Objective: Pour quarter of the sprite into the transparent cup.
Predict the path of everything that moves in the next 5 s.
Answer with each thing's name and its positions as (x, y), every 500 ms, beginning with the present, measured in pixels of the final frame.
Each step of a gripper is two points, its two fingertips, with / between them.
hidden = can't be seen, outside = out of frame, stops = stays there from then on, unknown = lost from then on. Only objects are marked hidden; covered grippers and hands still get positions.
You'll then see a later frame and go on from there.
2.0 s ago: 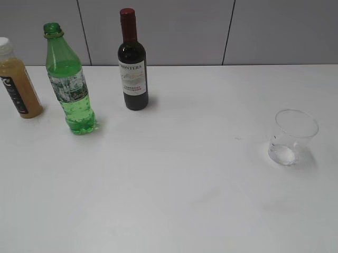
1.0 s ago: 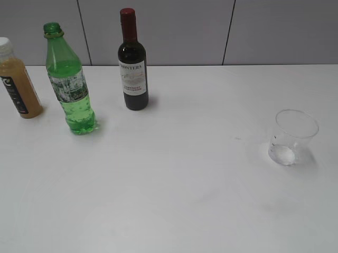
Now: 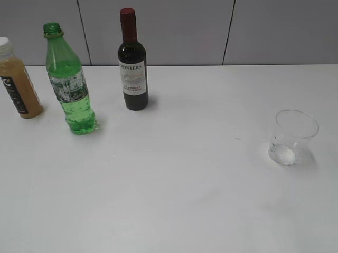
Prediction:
transparent cup: (292, 137) (292, 137) (292, 137) (292, 137) (292, 137) (292, 137) (291, 137) (291, 135) (288, 132) (274, 124) (251, 115)
robot's right gripper: outside outside (328, 120)/outside (300, 142)/(336, 136) (299, 168)/(334, 165) (284, 162)/(318, 158) (277, 154)/(308, 151) (270, 147)/(300, 145) (266, 137)/(294, 135) (266, 137)/(289, 135) (235, 125)/(253, 113)

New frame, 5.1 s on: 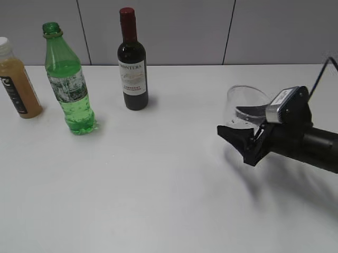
transparent cup: (246, 112) (191, 120) (163, 132) (150, 139) (149, 142) (149, 147) stops
robot's right gripper: (220, 128)/(235, 112) (166, 143)/(174, 119) (134, 158)/(138, 132) (130, 155)/(134, 131) (131, 163)/(136, 140) (134, 168)/(139, 141) (145, 174)/(151, 145) (189, 142)/(200, 117) (248, 84)/(274, 76) (296, 94)/(328, 92) (322, 90)/outside

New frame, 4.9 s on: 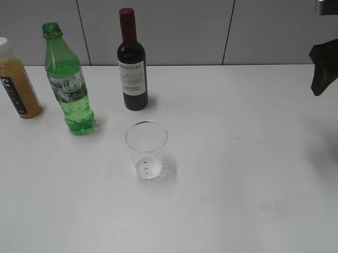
robot's right gripper: (316, 89)/outside outside outside outside outside outside outside stops

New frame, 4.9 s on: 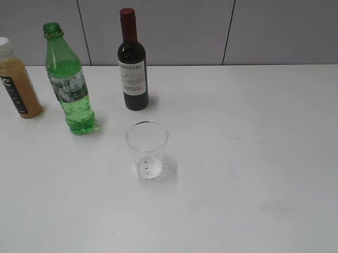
robot's left gripper: outside outside outside outside outside/(24, 67) (31, 83)/(62, 89) (48, 91)/(79, 98) (60, 85)/(90, 89) (70, 83)/(97, 86) (72, 86)/(93, 89) (69, 84)/(90, 88)

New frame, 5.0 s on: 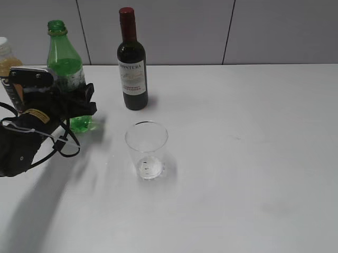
green Sprite bottle: (69, 80) (63, 85) (67, 98) (71, 104) (69, 110) (65, 113) (63, 118) (65, 118) (65, 119) (65, 114) (65, 104)
robot's left gripper: (70, 85)/(91, 88) (56, 84)/(79, 92) (61, 90)/(83, 105) (60, 92)/(78, 111) (59, 92)/(72, 114) (55, 95)/(66, 117) (57, 97)/(65, 120) (59, 97)/(66, 120) (59, 97)/(65, 120) (59, 97)/(66, 119) (58, 99)/(80, 114)

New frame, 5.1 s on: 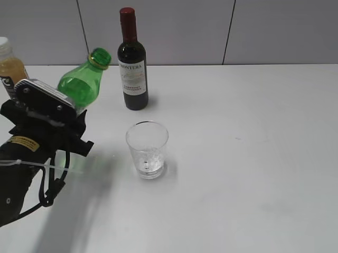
green Sprite bottle: (66, 102) (56, 81) (66, 66) (74, 74) (75, 77) stops
robot's left gripper: (58, 99)/(81, 112) (57, 89)/(79, 93) (73, 73)/(92, 76) (77, 78)/(96, 82) (68, 84)/(95, 89) (53, 90)/(82, 95) (20, 48)/(55, 54) outside/(9, 43) outside outside outside

